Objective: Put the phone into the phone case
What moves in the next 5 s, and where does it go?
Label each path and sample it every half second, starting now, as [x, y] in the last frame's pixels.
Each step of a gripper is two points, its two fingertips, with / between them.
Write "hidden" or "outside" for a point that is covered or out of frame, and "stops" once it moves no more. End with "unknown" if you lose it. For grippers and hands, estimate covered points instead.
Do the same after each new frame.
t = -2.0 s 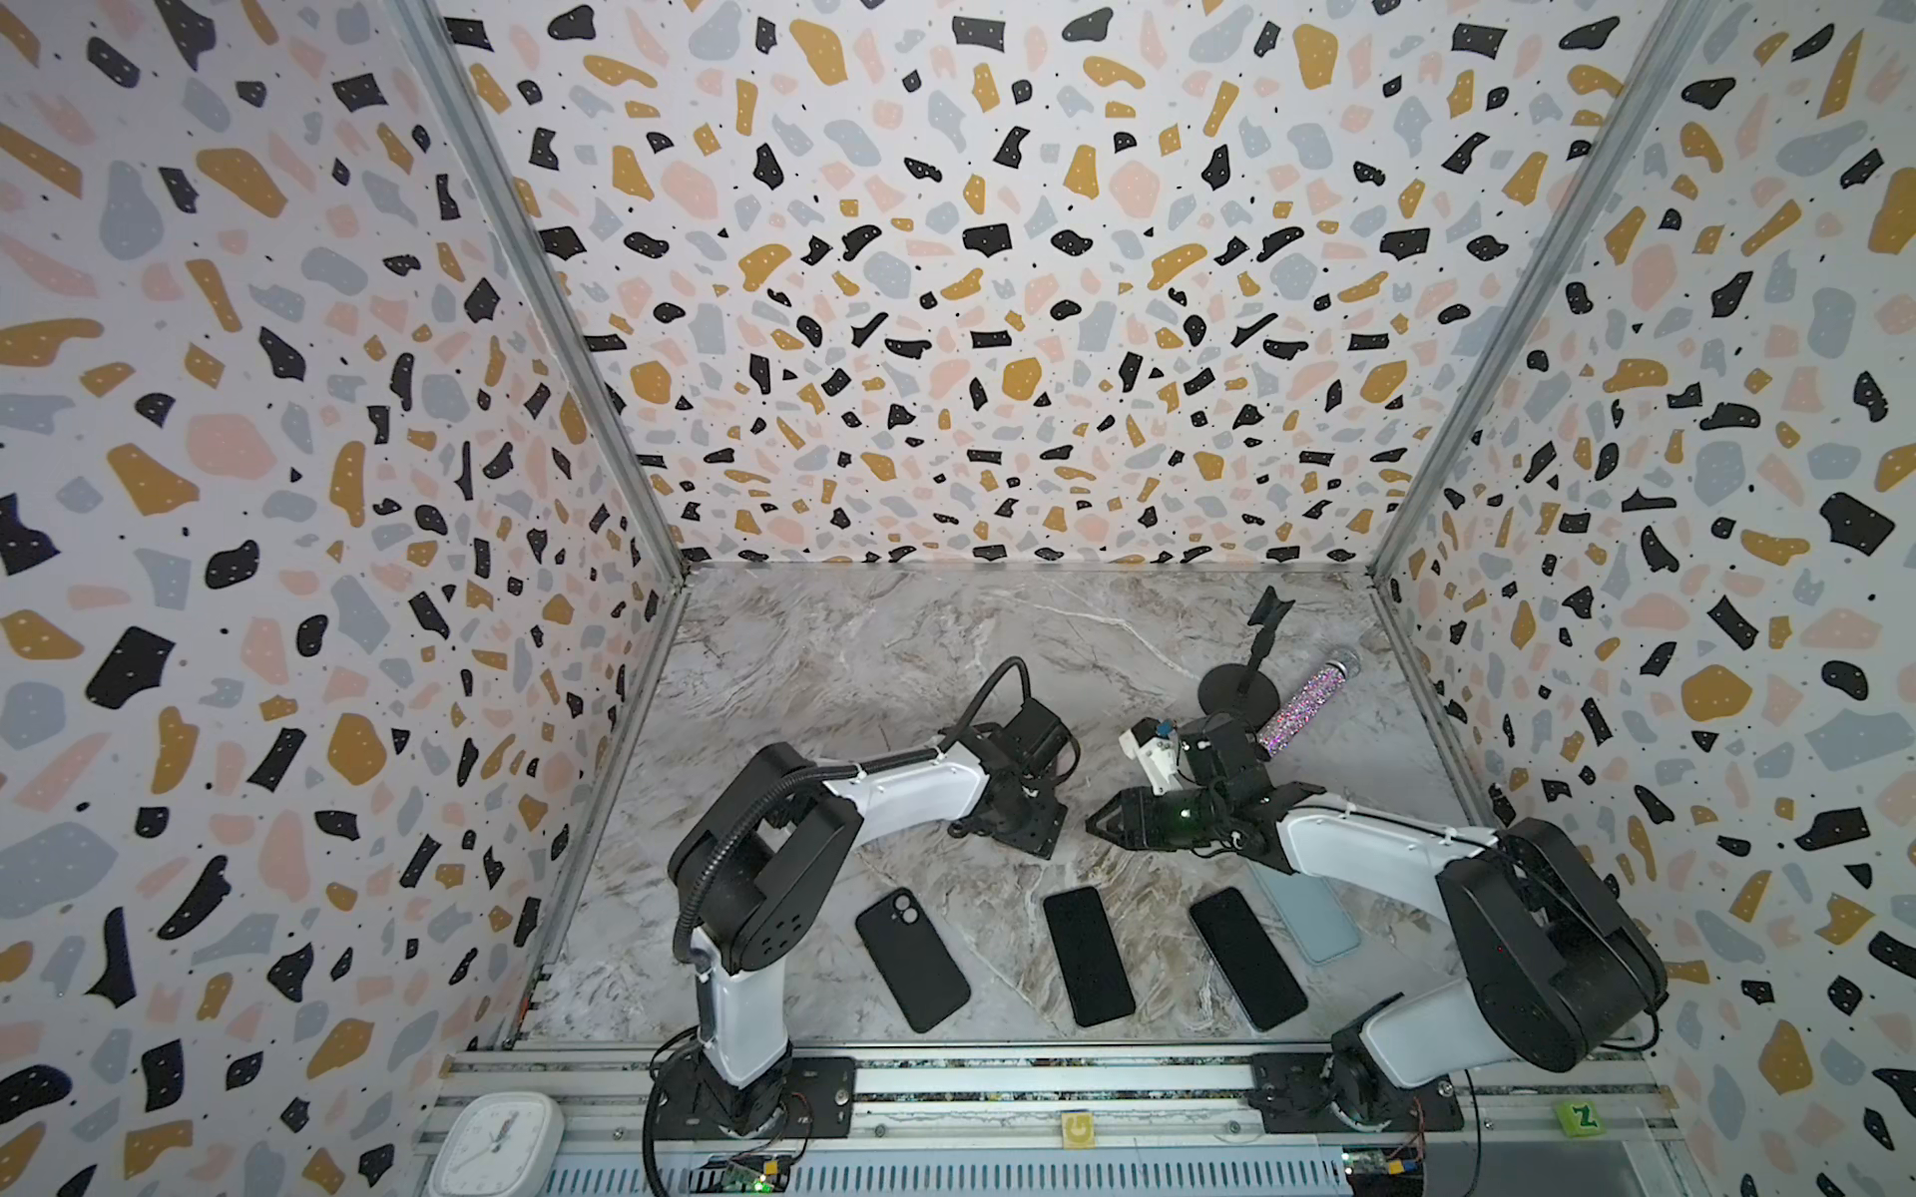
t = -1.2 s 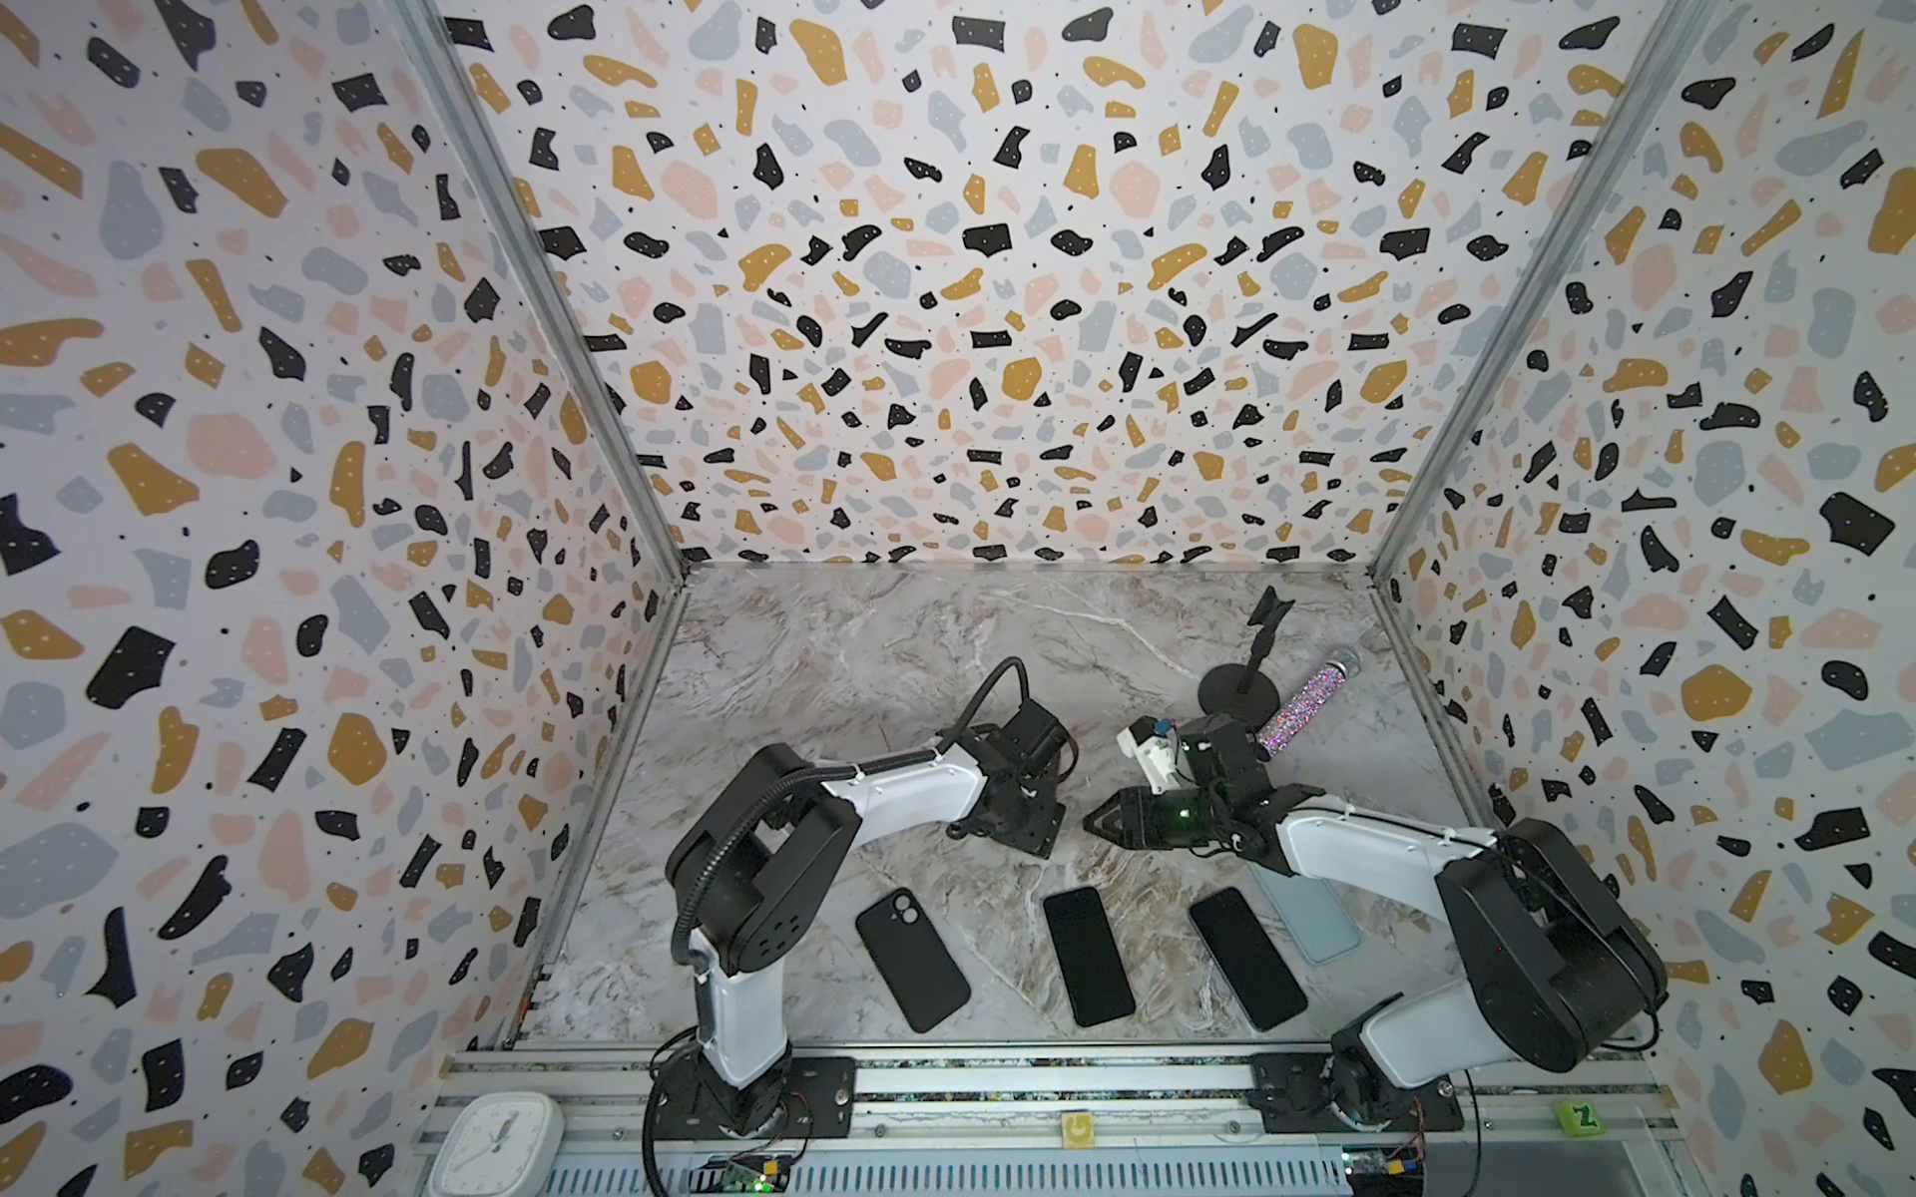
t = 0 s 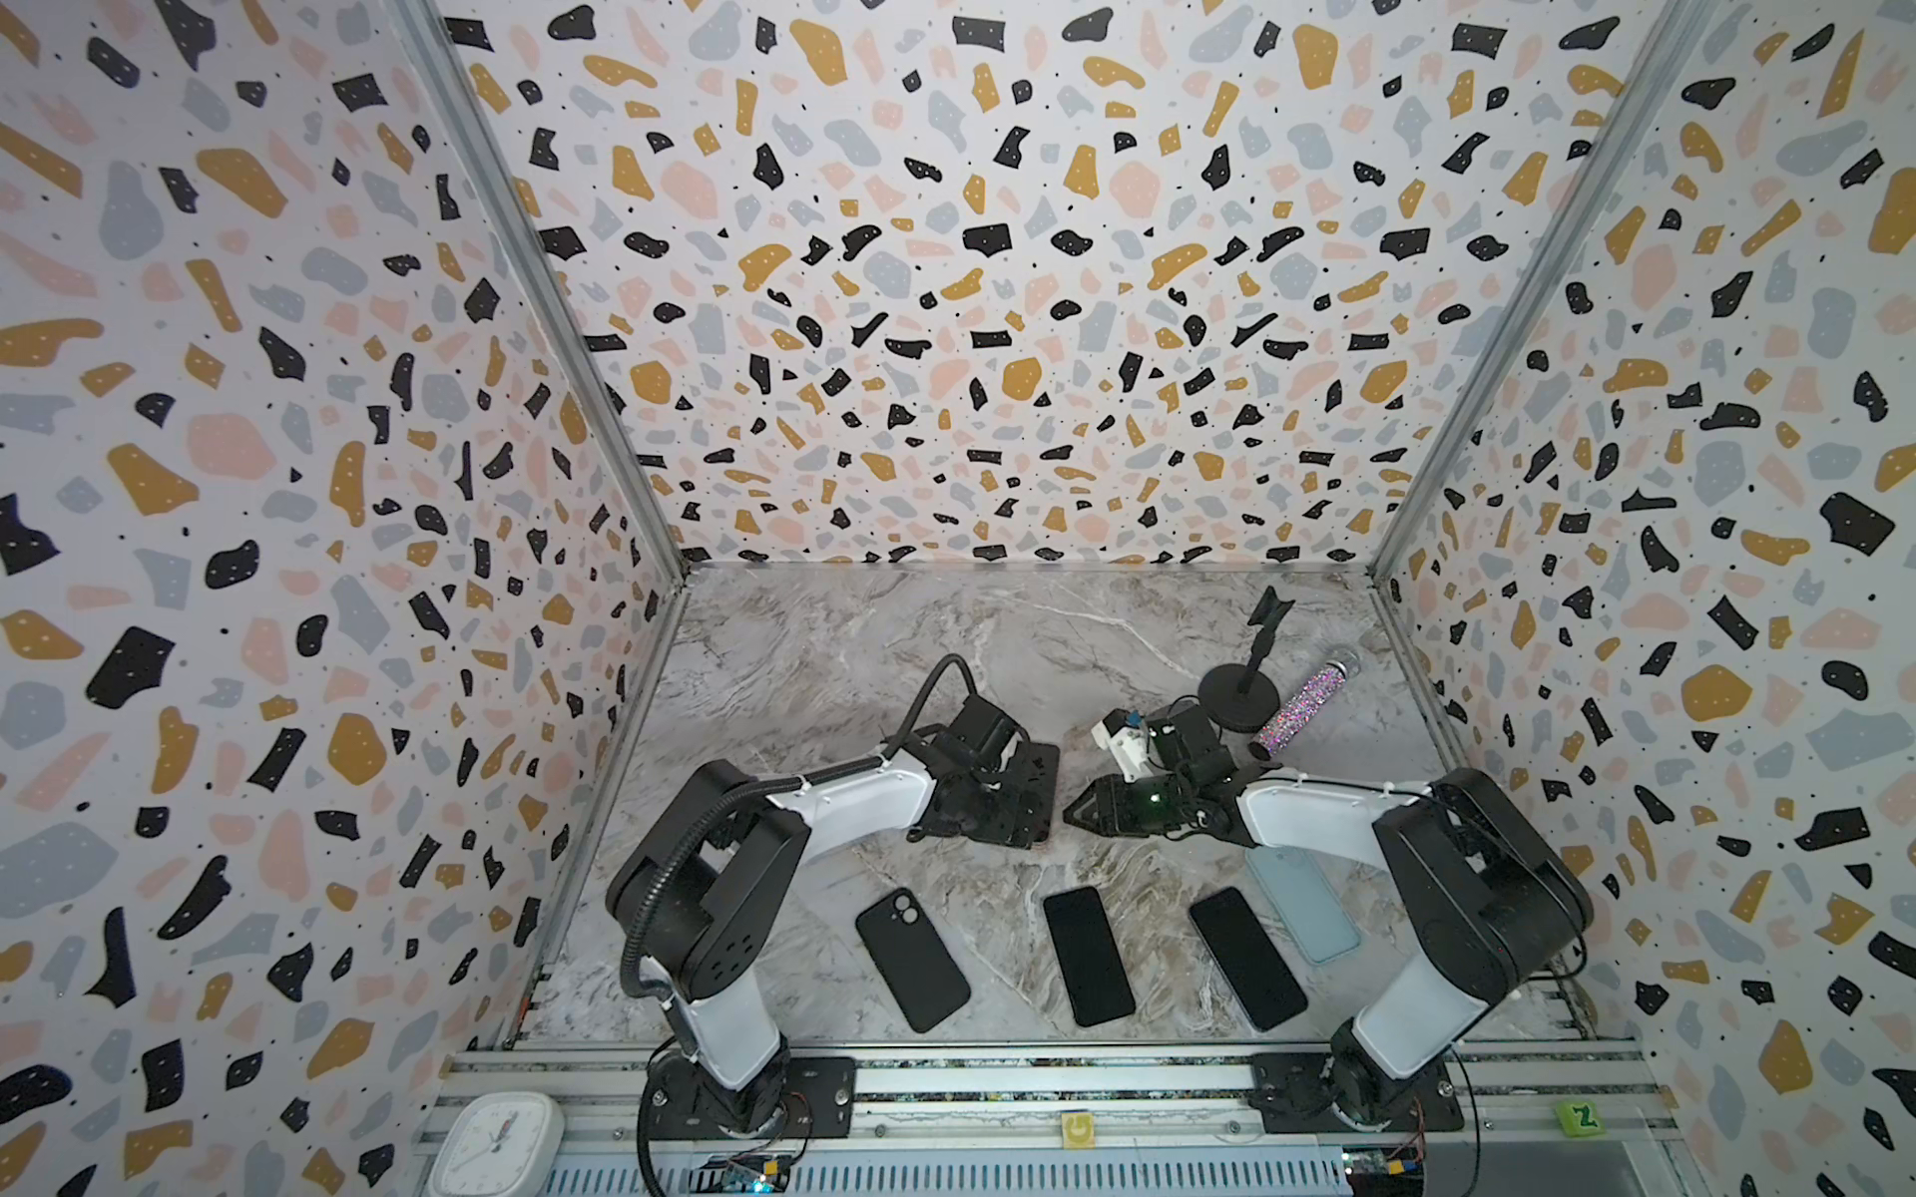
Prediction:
robot's left gripper: [975, 821]/[1035, 830] [975, 818]/[1017, 819] [985, 815]/[1017, 816] [984, 837]/[1022, 833] [995, 853]/[1026, 847] stops
robot's right gripper: [1065, 815]/[1081, 817] [1048, 804]/[1060, 805] [1039, 803]/[1041, 803] [1046, 795]/[1054, 796] [1062, 792]/[1078, 792] [1054, 822]/[1065, 822] stops

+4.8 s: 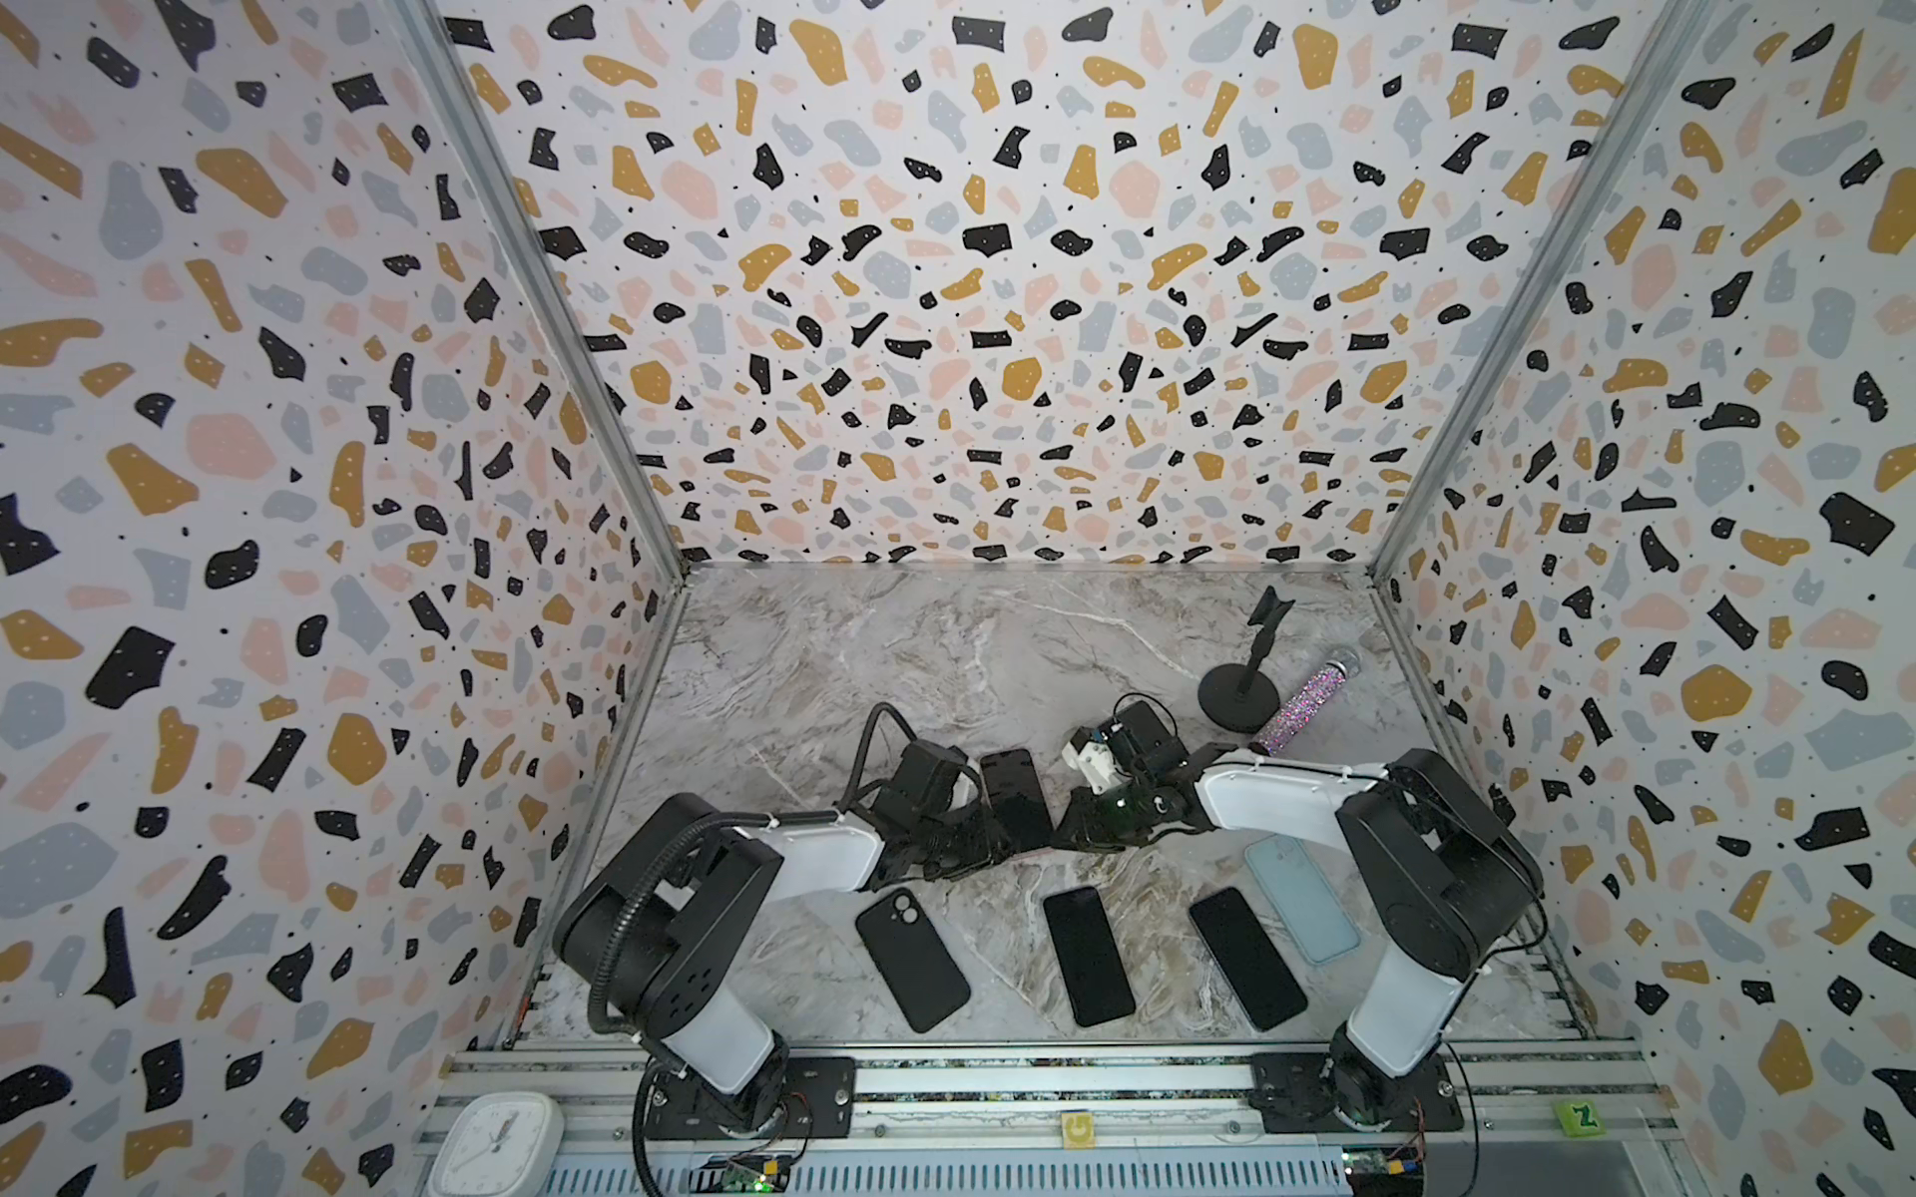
black phone in pink case: [1015, 799] [1018, 799] [1021, 799] [1021, 800] [1021, 802] [1021, 802] [1021, 802] [1023, 804] [1024, 805] [1024, 800] [990, 751]
robot's left gripper: [998, 854]/[1018, 847] [994, 853]/[1021, 847] [1006, 855]/[1017, 853] [985, 840]/[1010, 835] [972, 792]/[1003, 783] [993, 787]/[1005, 783] [983, 790]/[1030, 785] [984, 819]/[1056, 814] [989, 820]/[1058, 814] [994, 816]/[1047, 814] [982, 766]/[1031, 767]
robot's right gripper: [1052, 842]/[1060, 843] [1041, 831]/[1061, 832] [1051, 838]/[1058, 838] [1053, 825]/[1065, 825] [1025, 765]/[1044, 766] [1033, 770]/[1038, 771] [1035, 783]/[1056, 783] [1103, 788]/[1141, 788] [1101, 797]/[1138, 796] stops

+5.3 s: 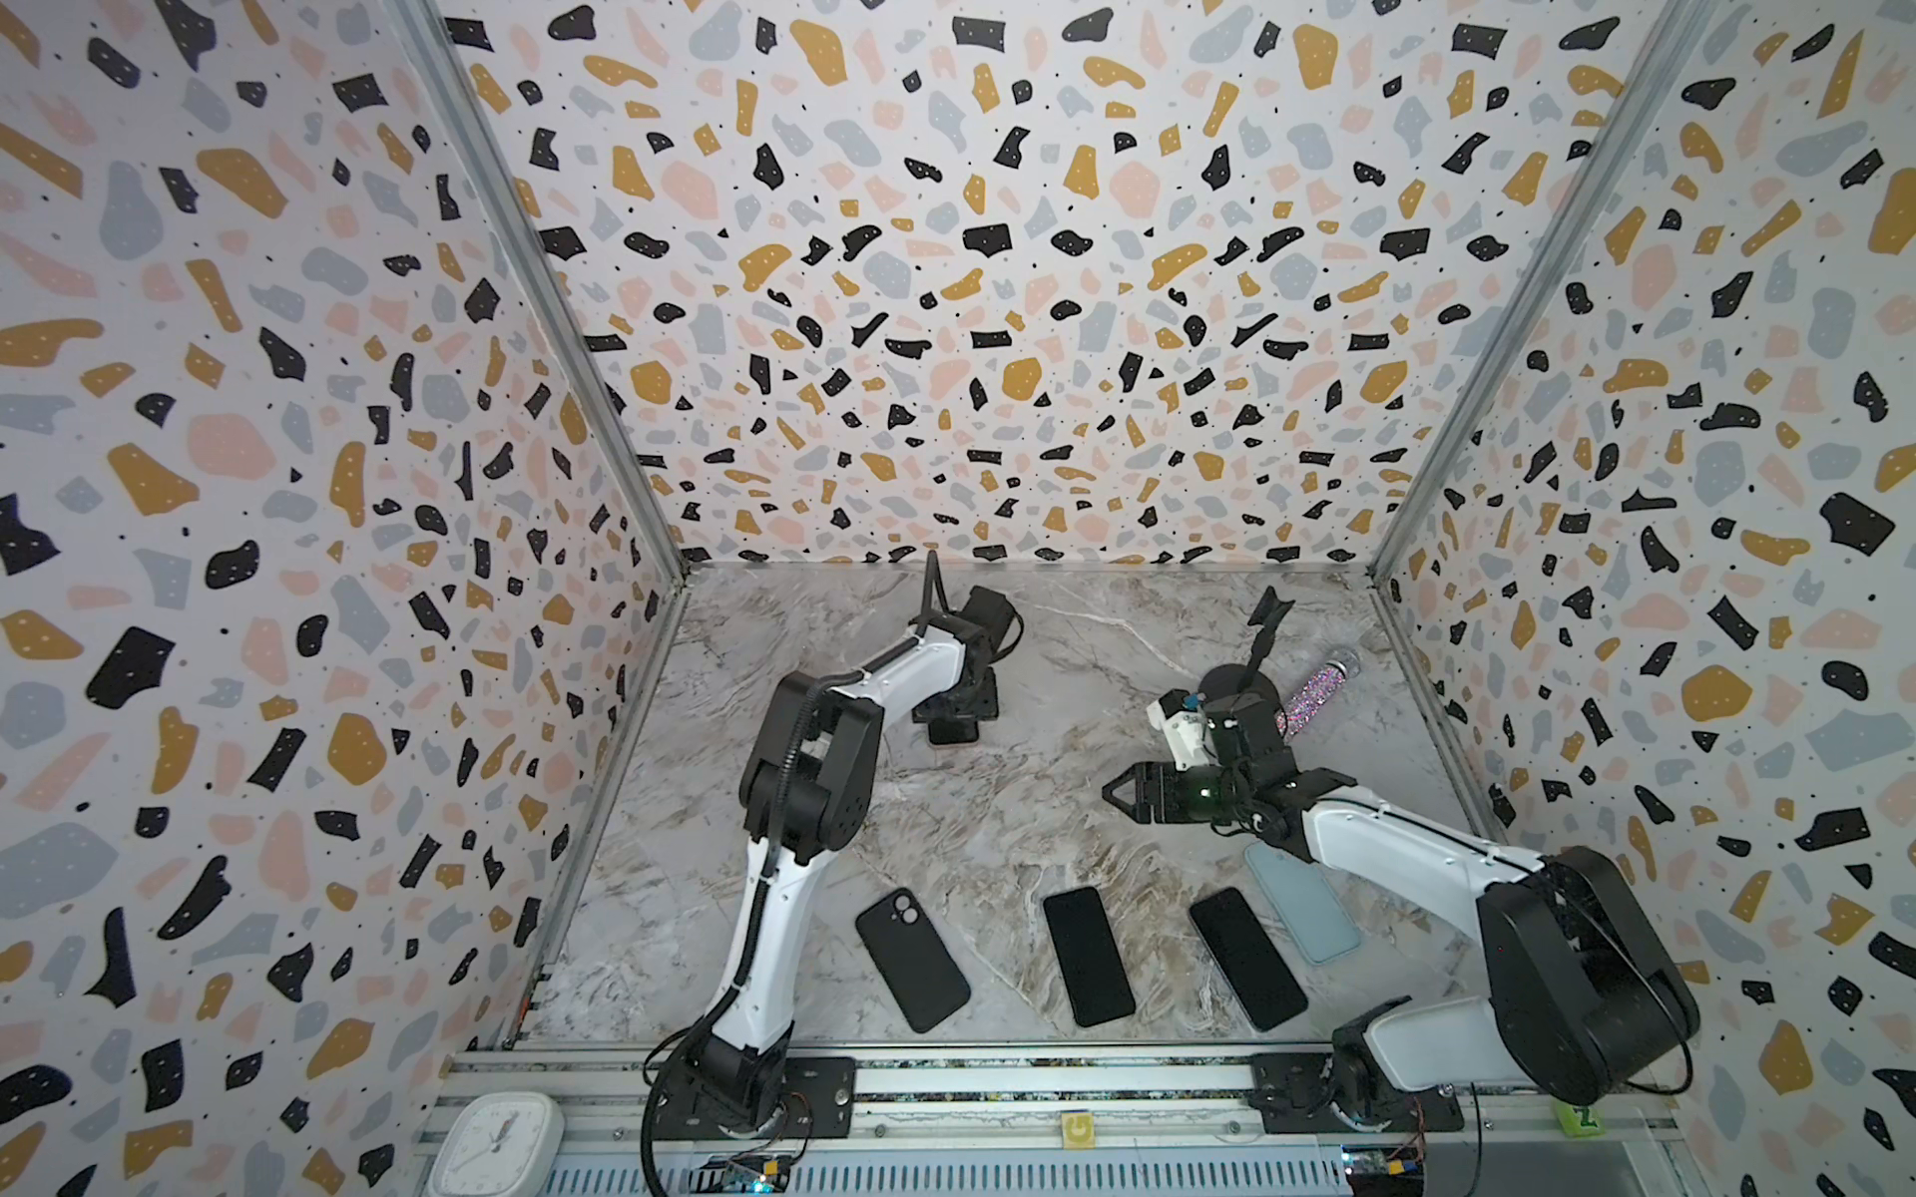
robot's left gripper: [934, 712]/[980, 711] [928, 687]/[984, 690] [919, 744]/[994, 748] [919, 857]/[991, 854] [935, 853]/[1005, 849] [989, 887]/[1034, 875] [1002, 898]/[1048, 882] [994, 898]/[1043, 882] [1017, 905]/[1055, 890] [1042, 908]/[1060, 899] [1055, 897]/[1058, 896]
robot's right gripper: [1103, 793]/[1139, 793] [1098, 803]/[1135, 801] [1081, 937]/[1128, 916] [1065, 995]/[1128, 967] [1062, 991]/[1115, 967] [1085, 958]/[1124, 941] [1073, 974]/[1133, 944] [1071, 982]/[1123, 957] [1074, 971]/[1126, 947] stops

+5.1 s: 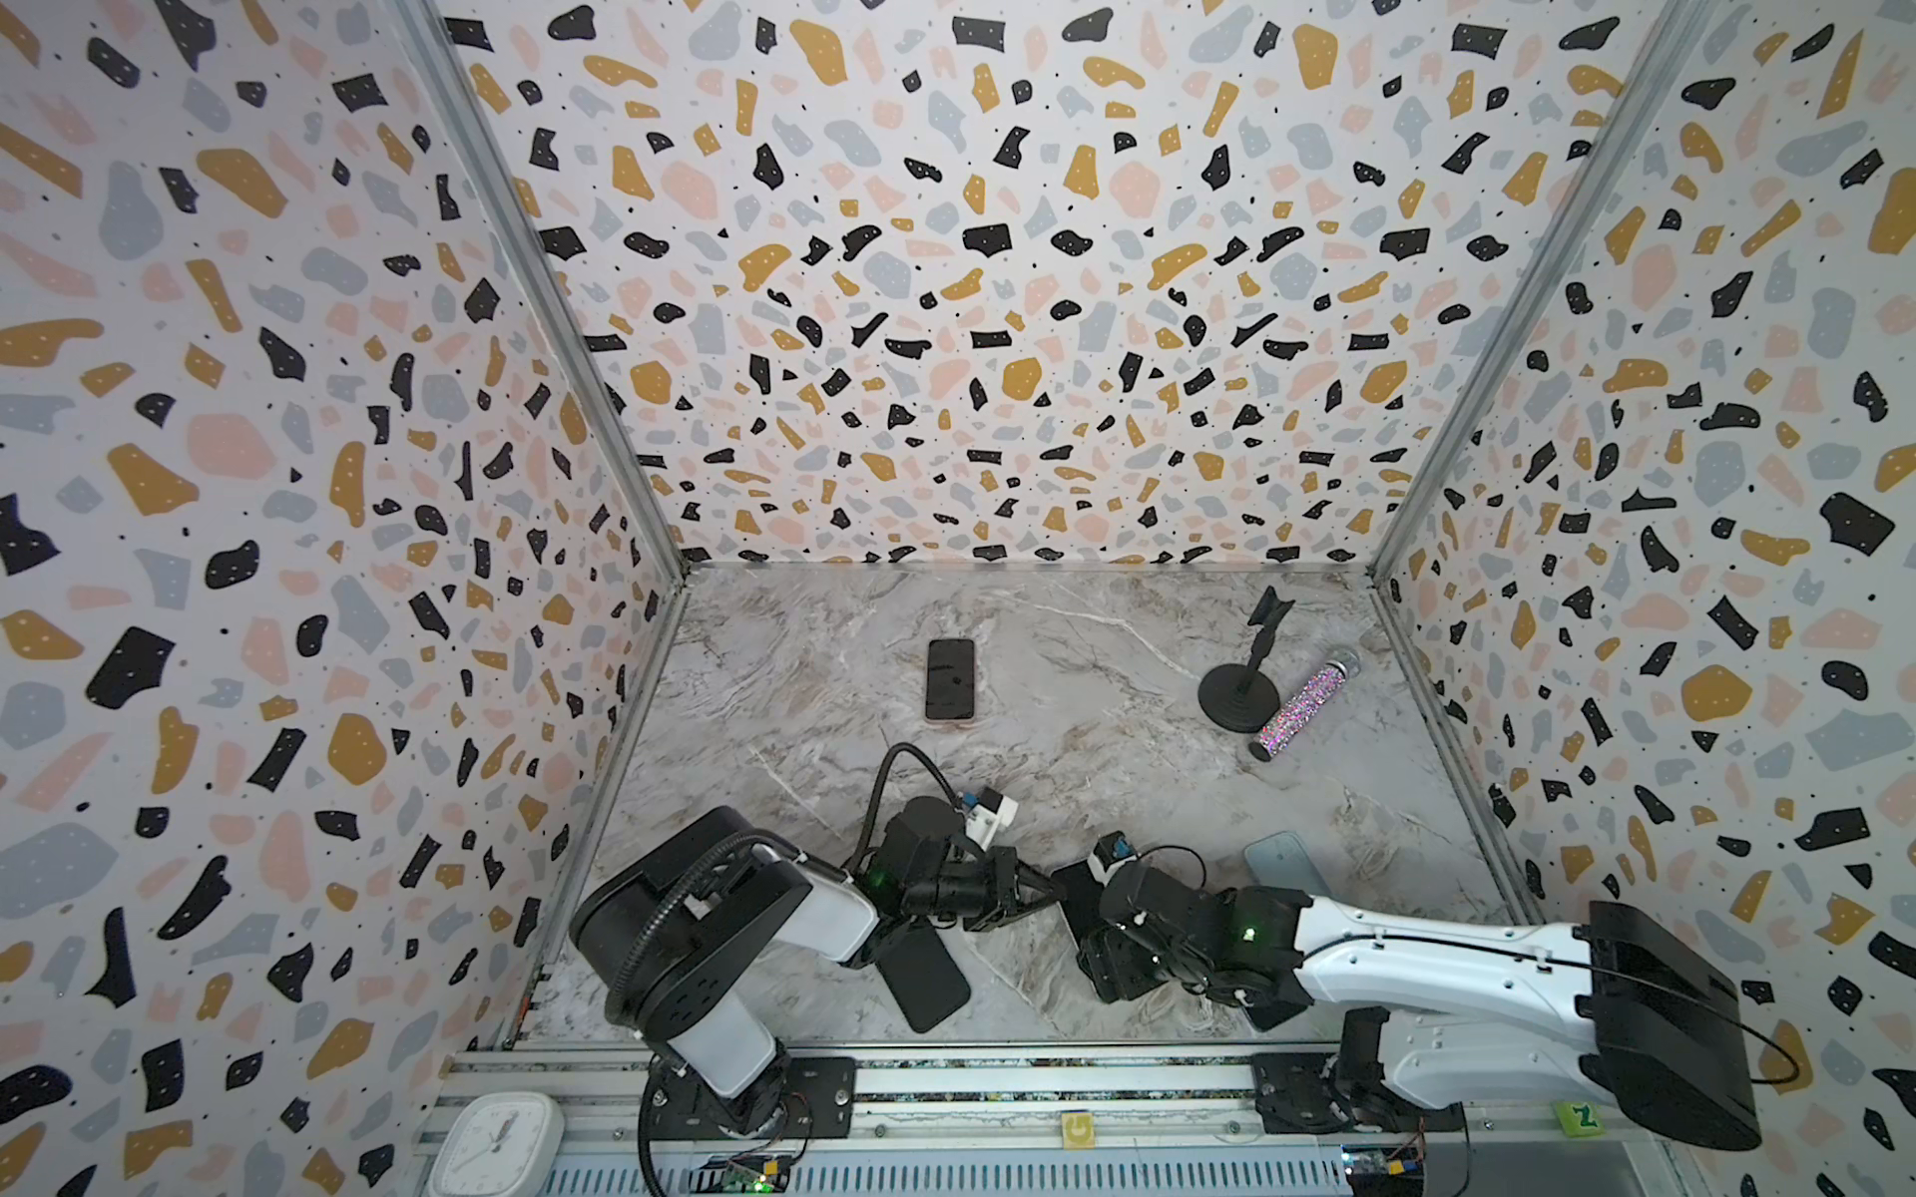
black phone: [1099, 928] [1097, 873] [1101, 837] [1106, 824] [1115, 828] [1102, 844] [1086, 854] [1081, 853] [1079, 845] [1054, 868] [1001, 891]
black phone case: [913, 958] [913, 958] [913, 958] [913, 958] [913, 958] [913, 958] [917, 958] [928, 952] [952, 927] [949, 910] [949, 910]
robot's left gripper: [1058, 892]/[1060, 890] [1050, 850]/[1051, 848] [1053, 820]/[1053, 818] [1057, 813]/[1057, 811] [1055, 821]/[1058, 801] [938, 854]/[990, 819] [862, 958]/[935, 932] [908, 990]/[953, 968] [954, 966]/[993, 947] [908, 909]/[954, 887] [873, 891]/[926, 861]
robot's right gripper: [1081, 957]/[1132, 934] [1167, 866]/[1184, 886] [1161, 869]/[1161, 896] [1153, 847]/[1152, 864] [1155, 846]/[1154, 849] [1143, 851]/[1144, 854] [1123, 847]/[1125, 849] [1118, 856]/[1120, 858] [1119, 839]/[1121, 841] [1093, 862]/[1095, 864] [1035, 878]/[1037, 881]

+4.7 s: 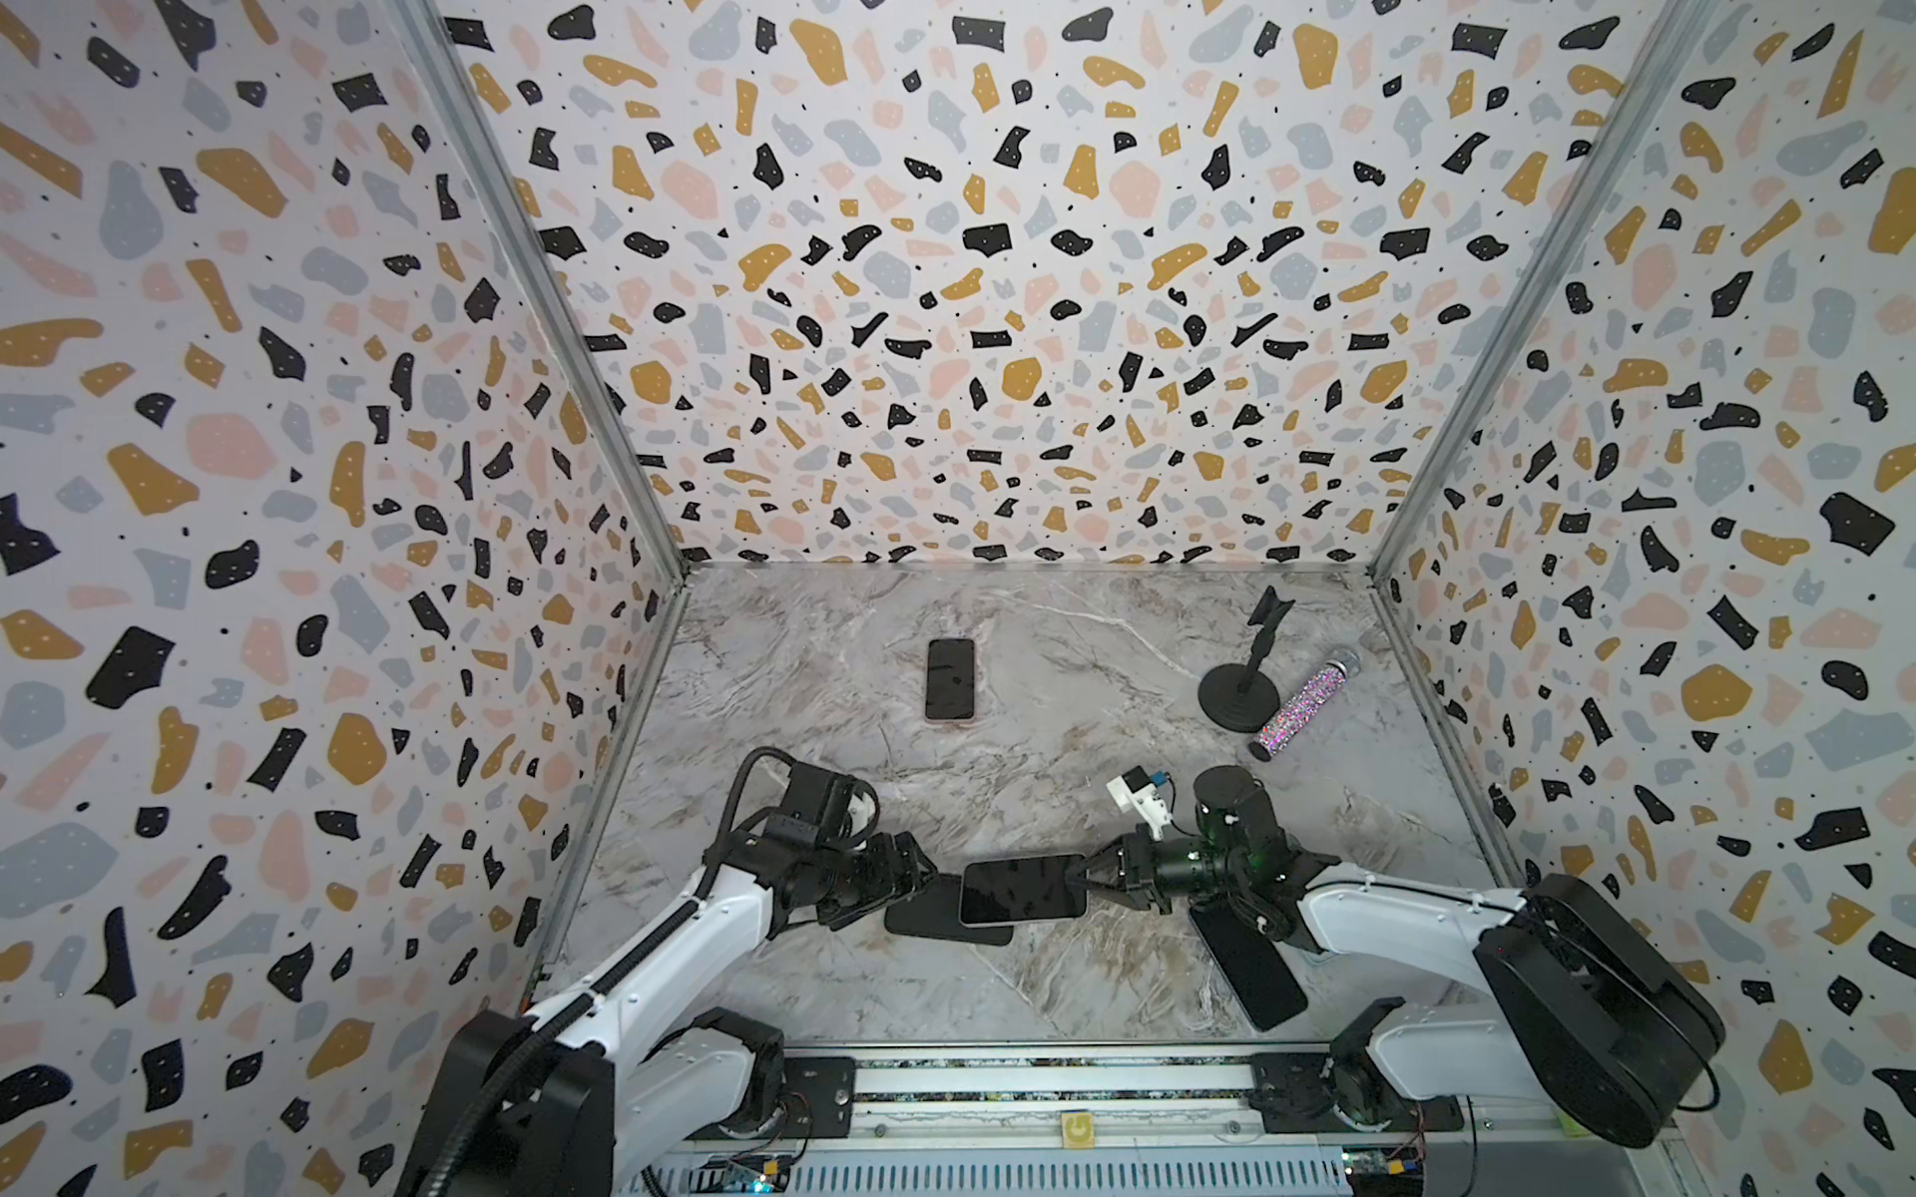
black phone: [1024, 889] [985, 892] [972, 892] stops
robot's right gripper: [1067, 876]/[1069, 878] [1027, 876]/[1029, 879] [1010, 879]/[1011, 881] [1005, 880]/[1007, 882] [997, 883]/[999, 885] [997, 888]/[999, 890] [994, 889]/[996, 891] [992, 887]/[994, 889] [984, 878]/[987, 880] [989, 878]/[1001, 884] [1002, 849]/[1024, 853]

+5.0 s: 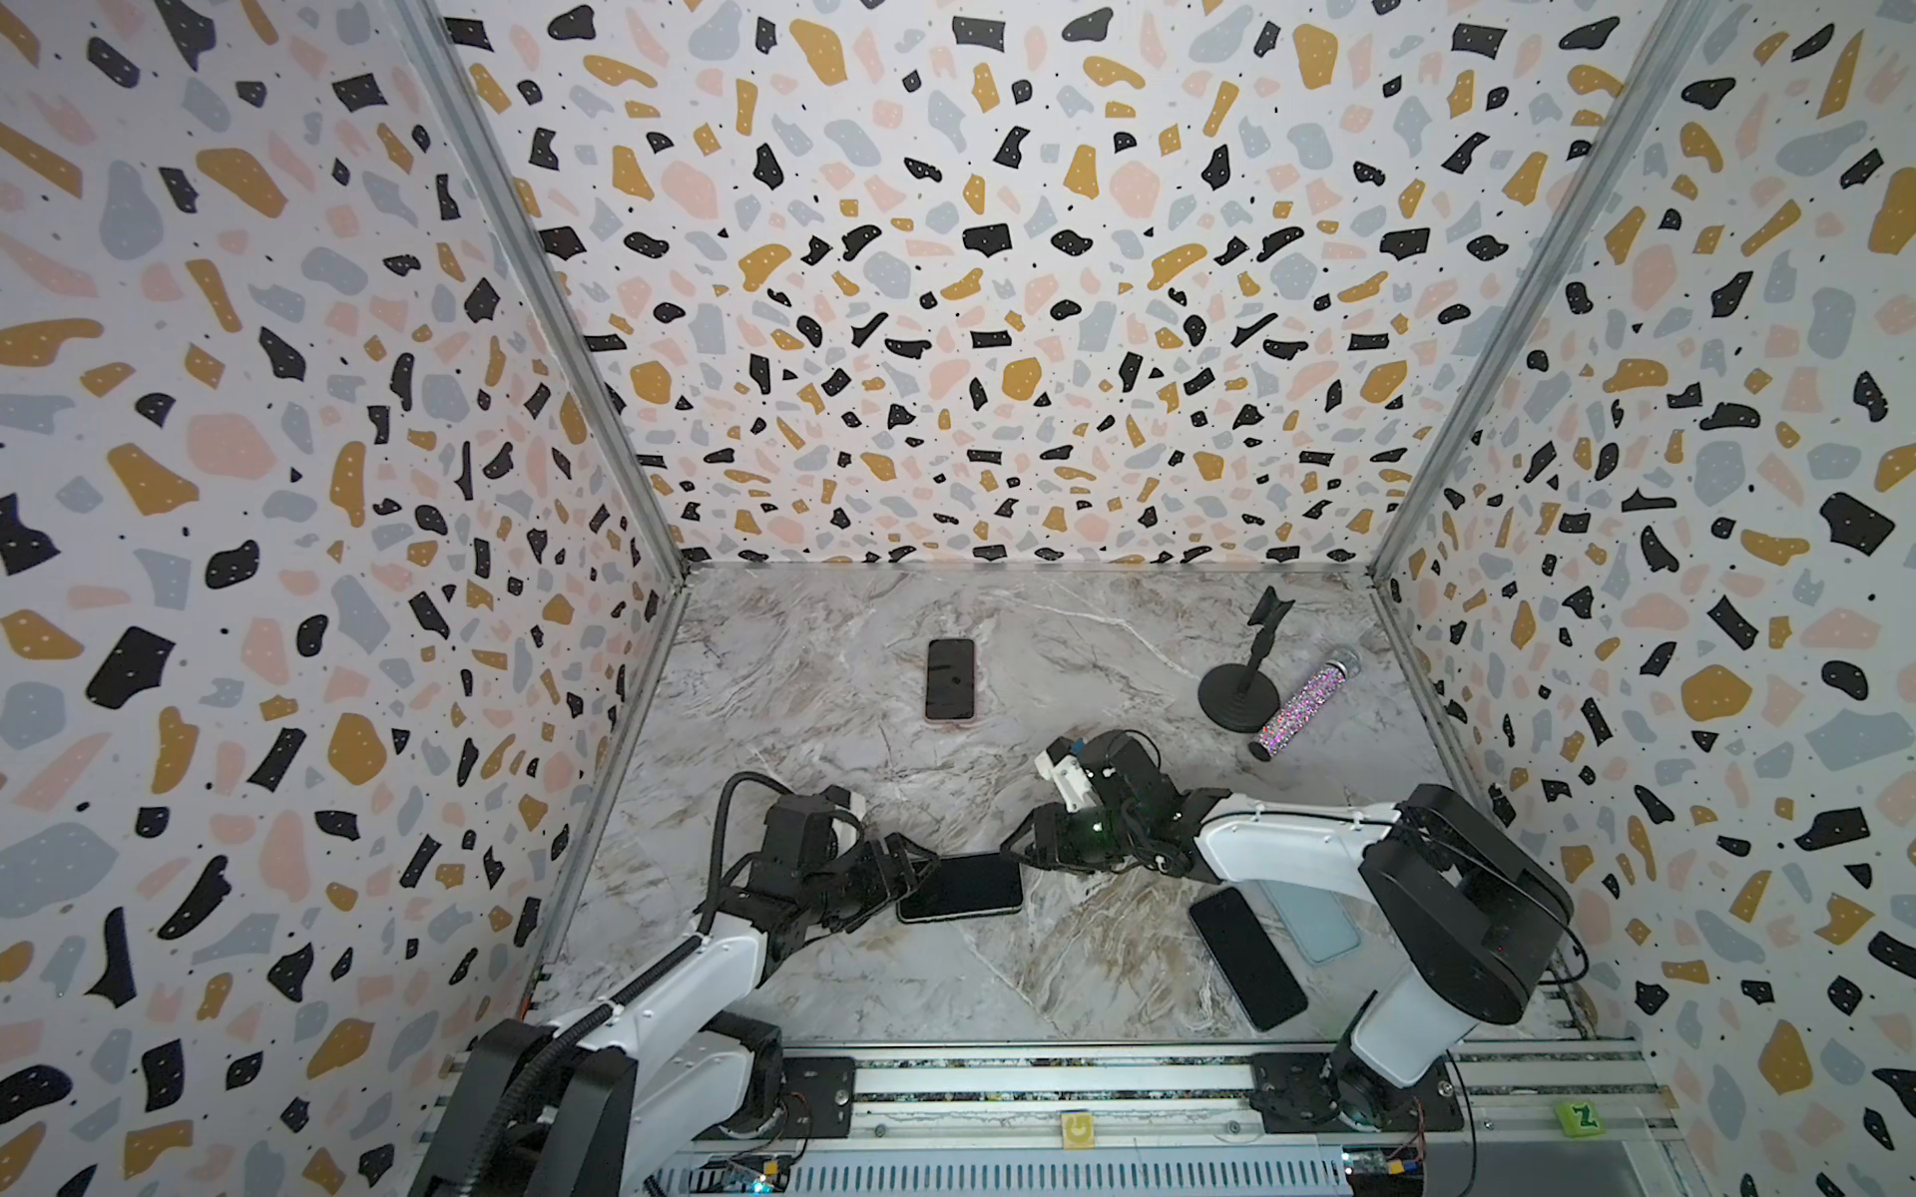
black phone: [958, 886] [963, 883] [995, 900] [1003, 909] [1003, 908] [1013, 902] [1022, 896] stops
black phone case: [958, 889] [963, 886] [995, 903] [1003, 912] [1003, 911] [1013, 905] [1022, 899] stops
robot's left gripper: [895, 891]/[936, 862] [894, 899]/[938, 869] [946, 869]/[989, 845] [917, 897]/[967, 872] [936, 917]/[979, 892] [970, 895]/[1008, 875] [985, 881]/[1019, 866] [988, 880]/[1022, 866] [988, 882]/[1019, 871] [946, 925]/[980, 917] [967, 920]/[991, 915]
robot's right gripper: [1002, 849]/[1024, 853] [979, 848]/[1006, 841] [1010, 883]/[1034, 876] [1037, 970]/[1061, 954] [1028, 979]/[1058, 945] [1067, 964]/[1101, 921] [1047, 963]/[1073, 928] [1033, 959]/[1052, 932] [1029, 955]/[1042, 939] [1031, 945]/[1050, 927] [1032, 911]/[1056, 899]

